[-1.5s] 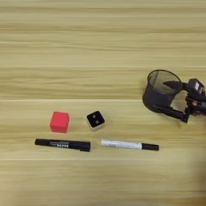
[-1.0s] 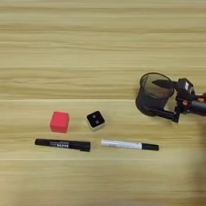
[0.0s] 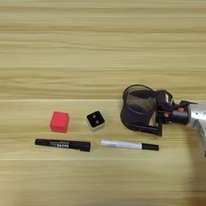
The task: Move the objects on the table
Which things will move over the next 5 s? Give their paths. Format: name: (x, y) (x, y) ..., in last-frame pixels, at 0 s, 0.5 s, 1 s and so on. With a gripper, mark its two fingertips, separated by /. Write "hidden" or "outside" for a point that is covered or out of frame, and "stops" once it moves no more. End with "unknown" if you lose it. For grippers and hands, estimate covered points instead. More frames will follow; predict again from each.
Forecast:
black robot gripper: (129, 93)/(126, 125) (138, 94)/(136, 124) (148, 94)/(146, 123) (154, 93)/(153, 123) (157, 91)/(159, 125) (161, 89)/(164, 127) (157, 108)/(165, 149) (152, 121)/(164, 164) (146, 128)/(156, 169) (142, 133)/(150, 169) (144, 137)/(148, 160)

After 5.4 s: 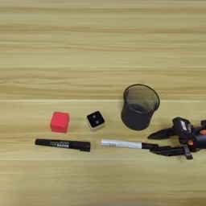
black mesh pen holder: (140, 107) (140, 107) (140, 106) (139, 105) (139, 105) (139, 105) (139, 105) (139, 105) (137, 104) (136, 104) (136, 103)
white marker with black cap: (130, 145) (130, 134) (129, 116) (134, 90) (142, 77) (150, 80) (157, 87) (163, 92) (157, 92) (151, 91) (144, 99)
black robot gripper: (147, 138)/(149, 151) (149, 132)/(150, 140) (149, 118)/(150, 125) (155, 96)/(156, 104) (163, 82)/(163, 89) (171, 81)/(172, 88) (179, 83)/(180, 90) (184, 84)/(186, 91) (177, 83)/(179, 90) (171, 82)/(173, 88) (169, 76)/(174, 90)

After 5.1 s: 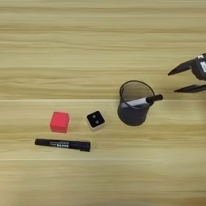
black robot gripper: (168, 75)/(174, 91) (149, 48)/(155, 84) (126, 56)/(130, 101) (114, 78)/(114, 122) (103, 99)/(101, 143) (91, 115)/(90, 158) (84, 121)/(82, 161) (83, 123)/(80, 160) (81, 127)/(79, 164) (78, 131)/(78, 168) (74, 136)/(75, 163)

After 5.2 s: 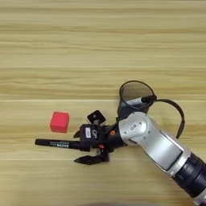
black marker: (63, 145) (64, 143) (65, 141) (65, 133) (78, 91) (106, 57) (130, 42) (143, 50) (156, 59) (161, 72) (159, 86)
black robot gripper: (73, 137)/(74, 161) (76, 137)/(76, 154) (78, 136)/(79, 148) (80, 129)/(80, 139) (94, 91)/(94, 101) (121, 59)/(120, 69) (144, 44)/(142, 54) (156, 50)/(156, 59) (169, 57)/(169, 66) (174, 67)/(176, 77) (172, 79)/(174, 88)

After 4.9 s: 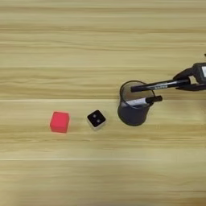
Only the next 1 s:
black marker: (161, 86) (155, 87) (151, 84)
black robot gripper: (173, 79)/(175, 88) (166, 79)/(170, 89) (163, 77)/(166, 86)

